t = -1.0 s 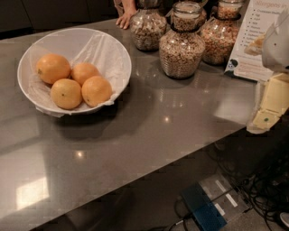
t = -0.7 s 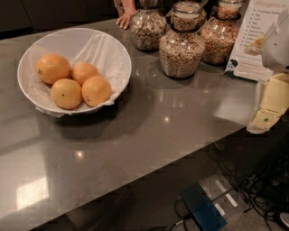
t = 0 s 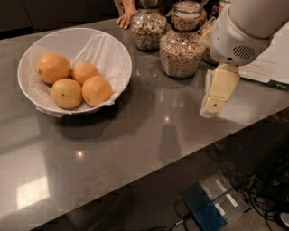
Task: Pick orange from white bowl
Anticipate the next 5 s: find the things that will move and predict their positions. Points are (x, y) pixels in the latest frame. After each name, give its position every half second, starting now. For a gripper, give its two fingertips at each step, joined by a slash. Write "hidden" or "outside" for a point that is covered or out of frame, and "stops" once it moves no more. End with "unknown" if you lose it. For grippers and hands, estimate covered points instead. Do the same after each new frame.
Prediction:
robot gripper: (206, 115)/(200, 42) (174, 100)/(165, 27) (161, 95)/(154, 19) (144, 91)/(144, 19) (110, 83)/(121, 25) (106, 86)/(118, 29) (96, 96)/(108, 41) (94, 90)/(103, 45) (94, 86)/(99, 51) (93, 88)/(99, 52) (94, 85)/(98, 56)

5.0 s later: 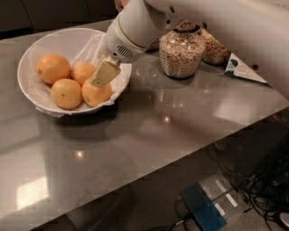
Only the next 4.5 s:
orange: (97, 91) (97, 91) (97, 91) (97, 91) (97, 91) (97, 91) (96, 90) (96, 90) (96, 90) (103, 80)
robot gripper: (94, 85)/(98, 56) (93, 92)/(99, 59) (92, 95)/(100, 61) (91, 98)/(100, 63) (91, 104)/(100, 68) (88, 105)/(99, 72) (88, 105)/(98, 74) (88, 104)/(97, 75) (88, 104)/(97, 76) (96, 92)/(105, 64)

